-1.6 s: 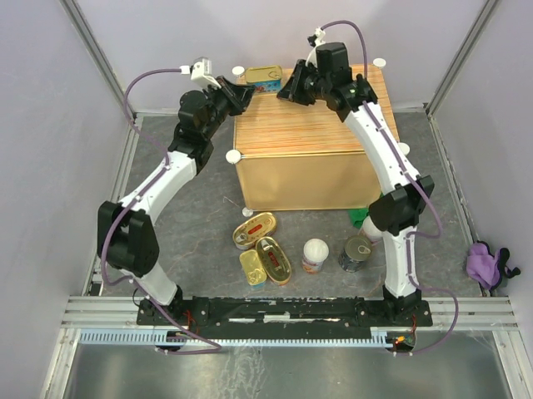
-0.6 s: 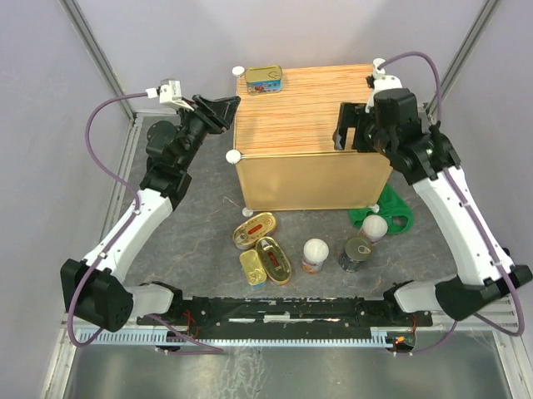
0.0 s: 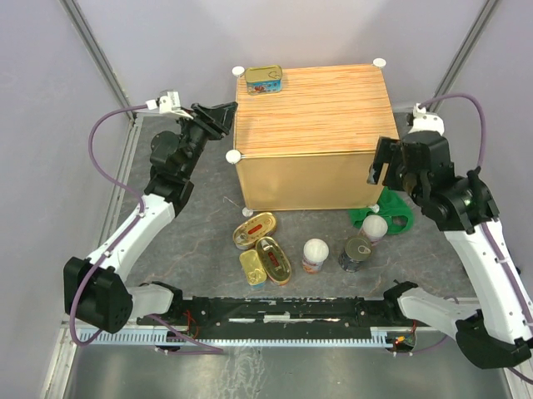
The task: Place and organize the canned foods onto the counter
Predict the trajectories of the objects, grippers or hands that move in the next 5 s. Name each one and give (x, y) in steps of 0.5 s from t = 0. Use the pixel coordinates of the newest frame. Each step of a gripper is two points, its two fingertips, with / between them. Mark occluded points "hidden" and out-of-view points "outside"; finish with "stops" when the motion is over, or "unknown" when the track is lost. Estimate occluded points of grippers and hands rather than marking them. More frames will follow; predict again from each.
tall can with white lid: (373, 229) (373, 229) (373, 229) (373, 230) (373, 230) (373, 230) (374, 232) (377, 234) (381, 232) (385, 229) (389, 232)
robot's left gripper: (225, 104)/(234, 102) (222, 103)/(231, 101) (223, 108)/(232, 106) (223, 112)/(233, 110) (222, 116)/(231, 113) (219, 124)/(228, 121) (214, 126)/(224, 123) (210, 129)/(220, 125) (204, 124)/(214, 120) (199, 131)/(209, 127) (196, 132)/(206, 128)
robot's right gripper: (372, 167)/(403, 172) (374, 208)/(405, 216) (366, 221)/(397, 229) (362, 221)/(392, 229) (361, 224)/(391, 232) (362, 225)/(389, 233) (364, 227)/(386, 234) (364, 232)/(387, 237) (367, 231)/(390, 237) (376, 220)/(400, 227) (382, 227)/(406, 233)

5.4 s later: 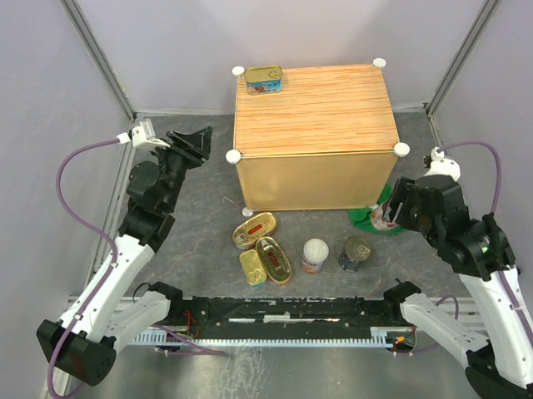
tall can with white lid: (391, 215) (390, 183) (384, 143) (373, 117) (366, 101) (366, 88) (370, 81) (367, 76) (365, 71) (363, 68) (362, 65)
robot's left gripper: (199, 131)/(209, 126) (197, 127)/(207, 122) (196, 119)/(206, 115) (197, 119)/(207, 115) (200, 117)/(211, 113) (202, 113)/(213, 110) (201, 112)/(213, 109) (206, 111)/(218, 108) stops
robot's right gripper: (385, 205)/(411, 210) (386, 175)/(414, 179) (378, 130)/(407, 134) (366, 105)/(395, 108) (359, 88)/(388, 89) (357, 76)/(385, 77) (364, 70)/(391, 72) (364, 61)/(390, 65) (361, 54)/(387, 57) (359, 50)/(385, 53) (358, 47)/(384, 49)

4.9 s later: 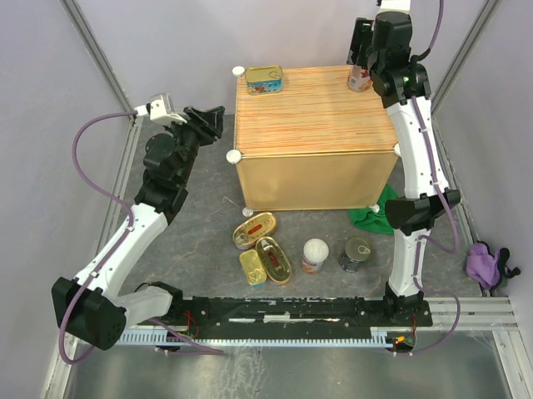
robot's left gripper: (209, 110)/(221, 107) (208, 110)/(220, 106) (207, 110)/(219, 106) (205, 111)/(217, 108) (199, 116)/(211, 113) (206, 141)/(216, 138) (209, 165)/(218, 163) (208, 170)/(217, 168) (209, 175)/(218, 173) stops
robot's right gripper: (358, 48)/(384, 50) (356, 47)/(381, 48) (349, 54)/(380, 56) (353, 50)/(385, 54) (359, 66)/(394, 68) (362, 112)/(395, 112) (309, 190)/(337, 182) (307, 232)/(336, 221) (309, 245)/(338, 235) (308, 254)/(336, 244) (306, 259)/(334, 249)

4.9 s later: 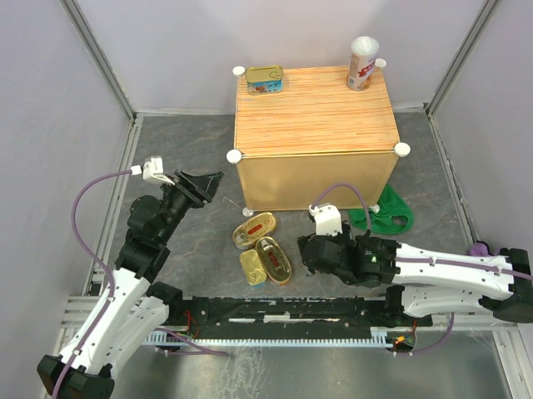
tall can with white lid: hidden hidden (315, 256) (315, 256) (315, 256) (316, 254) (311, 247) (296, 234) (284, 220) (277, 199) (288, 167)
robot's left gripper: (211, 175)/(221, 172) (216, 175)/(225, 172) (217, 175)/(227, 172) (219, 175)/(228, 171) (218, 172)/(227, 169) (219, 171)/(228, 168) (217, 170)/(226, 167) (217, 170)/(226, 167) (215, 170)/(225, 167) (211, 167)/(220, 164) (211, 164)/(220, 161)
robot's right gripper: (306, 258)/(334, 248) (305, 262)/(333, 251) (305, 261)/(332, 252) (303, 257)/(324, 249) (304, 258)/(325, 249) (308, 258)/(328, 247) (300, 248)/(320, 236) (287, 235)/(307, 220) (273, 220)/(294, 202) (267, 199)/(289, 180) (279, 167)/(305, 152)

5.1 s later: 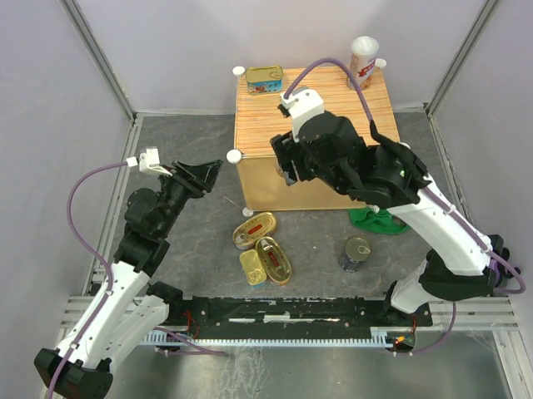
tall can with white lid: (291, 160) hidden (361, 99) (366, 93) stops
robot's right gripper: (282, 160)/(308, 145) (317, 118)/(346, 109) (349, 99)/(378, 94) (359, 90)/(388, 88) (359, 91)/(387, 91) (361, 91)/(389, 91) (359, 86)/(391, 88) (358, 86)/(390, 88) (354, 89)/(385, 91) (355, 90)/(387, 91) (352, 107)/(384, 107)

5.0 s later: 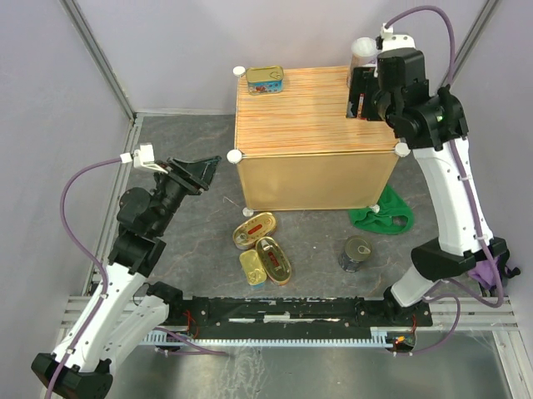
dark round pull-tab can: (355, 254) (355, 254) (355, 254) (355, 254) (355, 254) (355, 254) (355, 254) (354, 254) (353, 253) (351, 252) (346, 247)
robot's left gripper: (209, 158)/(218, 156) (210, 160)/(219, 158) (211, 162)/(220, 160) (212, 164)/(222, 162) stops
robot's right gripper: (353, 104)/(385, 104) (354, 148)/(385, 146) (352, 190)/(379, 188) (348, 224)/(374, 223) (342, 241)/(374, 241) (342, 249)/(373, 249) (342, 254)/(372, 254) (340, 253)/(370, 253) (343, 252)/(369, 252) (343, 252)/(368, 251) (338, 249)/(363, 244)

